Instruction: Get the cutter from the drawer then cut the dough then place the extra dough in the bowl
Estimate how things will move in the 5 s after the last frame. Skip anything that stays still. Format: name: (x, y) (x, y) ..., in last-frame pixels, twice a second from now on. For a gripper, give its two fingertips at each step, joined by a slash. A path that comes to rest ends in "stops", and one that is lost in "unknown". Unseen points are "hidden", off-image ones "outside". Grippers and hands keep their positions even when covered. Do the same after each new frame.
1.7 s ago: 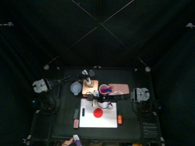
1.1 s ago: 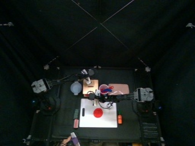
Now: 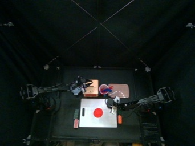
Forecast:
left gripper: (93, 83)/(92, 81) (92, 87)/(92, 85) (91, 91)/(91, 90) (91, 93)/(91, 91) (90, 93)/(90, 91) (90, 92)/(90, 91) (89, 92)/(89, 91) (89, 93)/(89, 92) (89, 96)/(89, 94) (89, 97)/(89, 94) (91, 102)/(91, 97)
right gripper: (109, 104)/(109, 106) (108, 103)/(107, 105) (106, 102)/(106, 104) (106, 102)/(105, 104) (106, 101)/(105, 104) (104, 105)/(104, 107) (101, 108)/(101, 110) (98, 110)/(98, 112) (97, 110)/(98, 112) (97, 110)/(98, 113) (98, 109)/(98, 113)

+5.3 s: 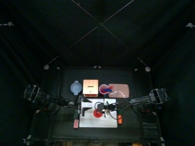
left gripper: (92, 108)/(92, 102) (95, 116)/(96, 109) (95, 115)/(96, 109) (96, 115)/(96, 109) (96, 115)/(97, 110) (96, 115)/(97, 110) (96, 114)/(97, 110) (96, 113)/(96, 111) (96, 113)/(96, 111) (95, 114)/(96, 112) (96, 116)/(96, 112)
right gripper: (99, 107)/(100, 112) (101, 109)/(102, 113) (101, 109)/(102, 114) (101, 109)/(102, 115) (101, 109)/(101, 115) (100, 110)/(101, 115) (100, 110)/(100, 114) (99, 111)/(100, 113) (99, 111)/(99, 113) (99, 112)/(99, 114) (98, 113)/(99, 115)

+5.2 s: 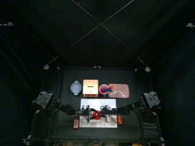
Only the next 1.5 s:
left gripper: (96, 117)/(97, 111) (93, 115)/(95, 110) (94, 115)/(94, 113) (94, 116)/(94, 114)

